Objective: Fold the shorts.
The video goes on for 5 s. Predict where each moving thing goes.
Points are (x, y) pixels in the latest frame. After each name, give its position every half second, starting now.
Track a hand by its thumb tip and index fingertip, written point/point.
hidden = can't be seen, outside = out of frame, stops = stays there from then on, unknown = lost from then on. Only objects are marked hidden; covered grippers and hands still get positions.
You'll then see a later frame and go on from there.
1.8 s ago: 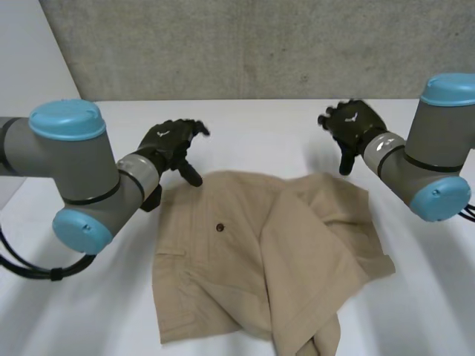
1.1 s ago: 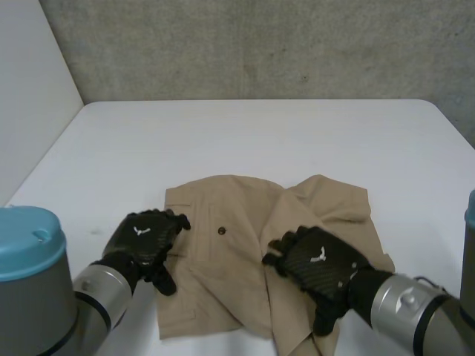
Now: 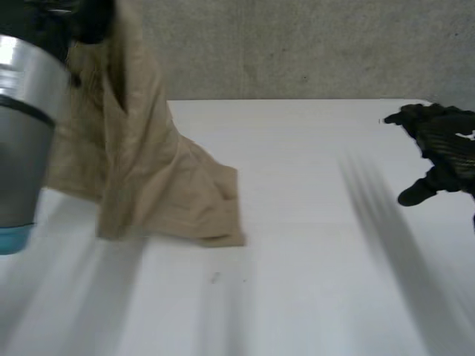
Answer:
khaki shorts: (137, 152) (260, 226) (260, 226) (260, 226) (223, 230) (186, 234) (148, 237) (154, 195) (171, 169) (238, 217) (274, 240)
left black-gloved robot hand: (98, 35)/(111, 15) (315, 303)/(361, 256) (220, 248)/(255, 178) (172, 303)/(190, 251) (166, 248)/(181, 207) (160, 193)/(172, 164) (154, 137)/(163, 120) (154, 66)/(164, 48) (151, 48)/(160, 30) (168, 165)/(178, 144) (175, 240)/(188, 218)
right black-gloved robot hand: (403, 200)/(386, 120) (418, 202)/(407, 125) (380, 244)/(344, 171) (372, 268)/(335, 219) (353, 257)/(319, 205) (333, 246)/(303, 191) (314, 235)/(286, 177) (264, 276)/(250, 211) (309, 192)/(303, 154) (363, 166)/(355, 151) (370, 201)/(356, 184)

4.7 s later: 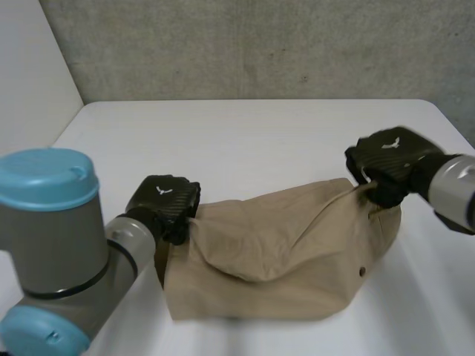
khaki shorts: (276, 254) (272, 231) (268, 208) (263, 199) (267, 252) (267, 252) (264, 252) (260, 251) (257, 251) (255, 249) (254, 248)
left black-gloved robot hand: (180, 237)/(192, 216) (172, 242)/(185, 219) (164, 246)/(177, 222) (152, 269)/(168, 243) (143, 337)/(174, 280) (189, 201)/(211, 159) (185, 197)/(205, 160) (182, 192)/(199, 161) (178, 188)/(193, 162) (158, 204)/(178, 175) (145, 222)/(167, 187)
right black-gloved robot hand: (371, 194)/(360, 182) (369, 205)/(353, 185) (367, 216)/(346, 189) (366, 248)/(338, 215) (405, 334)/(334, 277) (379, 268)/(329, 208) (381, 271)/(333, 211) (382, 274)/(337, 214) (384, 277)/(341, 217) (384, 278)/(341, 218) (378, 287)/(335, 229)

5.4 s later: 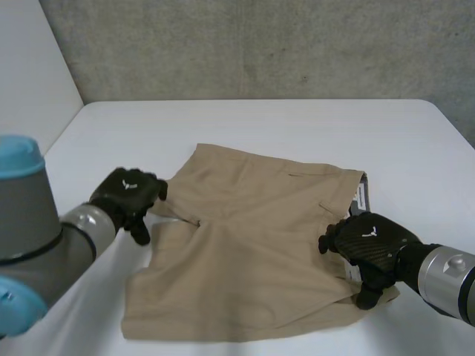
khaki shorts: (254, 248) (267, 245) (272, 250) (273, 251) (273, 251) (273, 251) (275, 241) (276, 234) (276, 220) (275, 203) (273, 200)
left black-gloved robot hand: (144, 240)/(163, 197) (143, 310)/(170, 258) (162, 347)/(193, 290) (162, 354)/(193, 311) (162, 354)/(191, 314) (162, 352)/(184, 321) (156, 324)/(173, 295) (149, 280)/(165, 249) (170, 212)/(188, 181) (194, 158)/(215, 122) (193, 161)/(217, 109)
right black-gloved robot hand: (364, 303)/(323, 248) (387, 283)/(373, 263) (408, 289)/(375, 236) (395, 311)/(363, 265) (392, 313)/(374, 285) (391, 304)/(376, 284) (408, 282)/(397, 266) (420, 254)/(410, 239) (392, 211)/(380, 193) (358, 175)/(344, 143) (358, 186)/(342, 136)

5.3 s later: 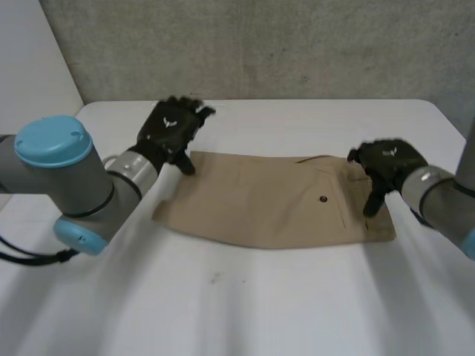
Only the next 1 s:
khaki shorts: (273, 200) (276, 199) (304, 201)
left black-gloved robot hand: (190, 171)/(213, 111) (186, 212)/(201, 160) (178, 216)/(197, 162)
right black-gloved robot hand: (369, 213)/(350, 158) (374, 233)/(363, 194) (414, 219)/(406, 198)

